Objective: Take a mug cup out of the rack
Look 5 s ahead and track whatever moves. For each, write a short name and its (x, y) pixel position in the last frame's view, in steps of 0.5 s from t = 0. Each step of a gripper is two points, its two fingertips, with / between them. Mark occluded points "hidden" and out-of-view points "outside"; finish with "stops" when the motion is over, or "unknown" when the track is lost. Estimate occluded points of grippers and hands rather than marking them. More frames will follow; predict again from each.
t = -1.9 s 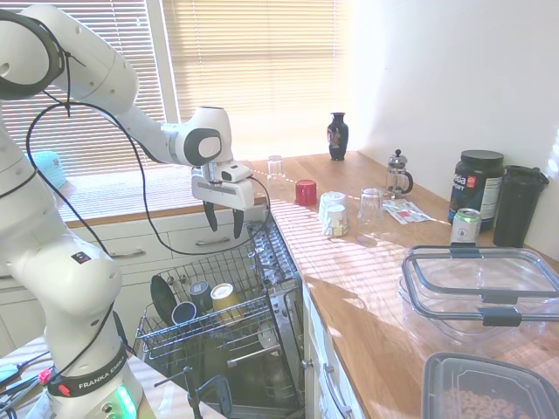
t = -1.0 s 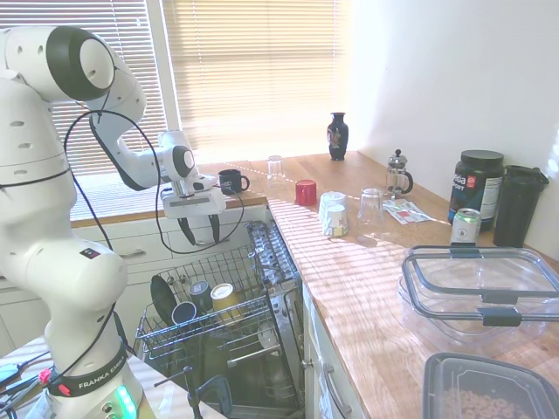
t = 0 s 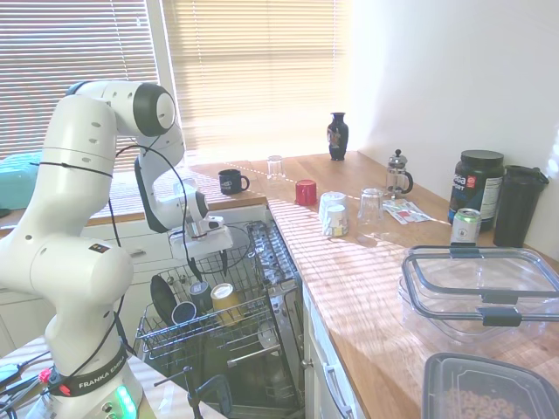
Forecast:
yellow mug: (226, 303) (226, 303) (226, 303) (226, 303) (225, 304) (226, 304) (226, 303) (226, 303) (225, 300) (223, 295) (221, 283)
gripper: (226, 275)/(204, 280) (228, 285)/(207, 291) (232, 293)/(211, 300) (238, 298)/(217, 306) (237, 298)/(215, 304) (225, 304)/(211, 306) (231, 306)/(228, 306) (231, 306)/(229, 306) (228, 289)/(225, 290) (225, 281)/(223, 281) (220, 271)/(218, 272)

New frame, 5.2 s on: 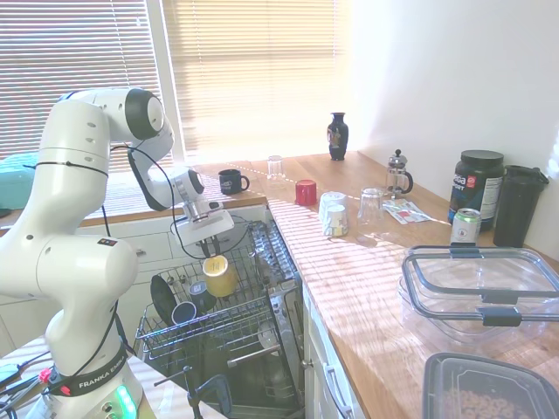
yellow mug: (220, 276) (230, 253) (247, 233) (267, 222) (288, 213) (297, 211) (300, 210) (304, 210) stops
gripper: (220, 261)/(218, 262) (229, 240)/(227, 241) (246, 221)/(244, 222) (265, 205)/(263, 207) (284, 203)/(282, 204) (292, 204)/(290, 206) (295, 207)/(293, 208) (300, 209)/(299, 210) (300, 212)/(298, 213) (302, 212)/(297, 215) (299, 192)/(284, 202)

